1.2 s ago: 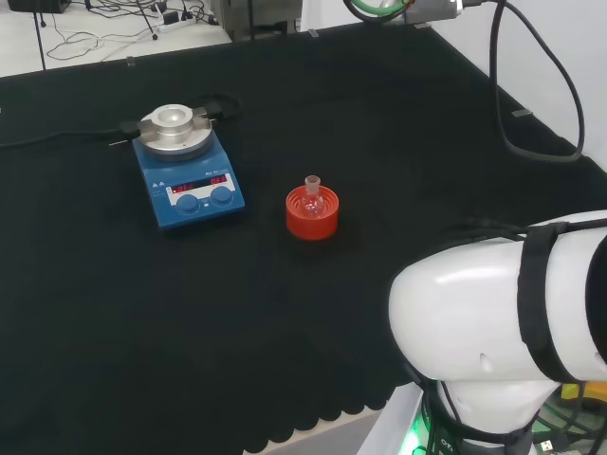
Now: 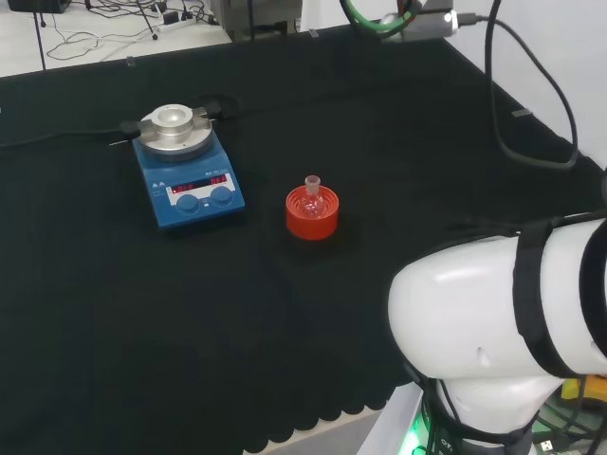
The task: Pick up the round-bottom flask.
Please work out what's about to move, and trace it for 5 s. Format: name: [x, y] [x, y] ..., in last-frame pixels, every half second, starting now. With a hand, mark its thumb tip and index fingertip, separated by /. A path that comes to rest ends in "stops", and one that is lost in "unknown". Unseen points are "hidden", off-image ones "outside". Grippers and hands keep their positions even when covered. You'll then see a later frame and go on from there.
five-fingered robot hand: outside [312, 22]/[331, 3] [316, 81]/[334, 54] [313, 115]/[330, 84] [311, 150]/[327, 114] [309, 181]/[324, 141] [307, 195]/[322, 156] [308, 198]/[319, 160] [305, 198]/[316, 164] [305, 197]/[314, 168] [304, 196]/[312, 172]

